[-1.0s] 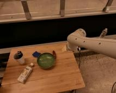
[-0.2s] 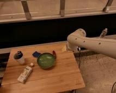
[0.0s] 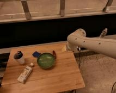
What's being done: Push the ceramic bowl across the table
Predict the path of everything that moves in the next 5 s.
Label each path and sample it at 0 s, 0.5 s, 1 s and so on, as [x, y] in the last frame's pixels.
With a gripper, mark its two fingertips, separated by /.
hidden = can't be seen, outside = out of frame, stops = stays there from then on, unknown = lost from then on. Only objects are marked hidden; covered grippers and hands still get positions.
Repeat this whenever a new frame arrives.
green ceramic bowl: [46, 61] [46, 61] [46, 61] [46, 61] [46, 61] [46, 61] [46, 61] [45, 61] [45, 62] [41, 63] [37, 64]
red snack packet: [55, 55] [55, 55] [55, 55] [55, 55] [55, 55] [55, 55] [56, 55] [58, 56] [61, 57] [63, 57] [63, 57]
robot's right gripper: [62, 53]/[75, 51] [62, 53]/[74, 51] [66, 52]/[71, 52] [65, 51]/[66, 51] [61, 52]/[62, 52] [61, 53]/[61, 53] [58, 54]/[59, 54] [56, 57]/[56, 57] [54, 60]/[55, 59] [49, 61]/[50, 61] [45, 63]/[46, 63]

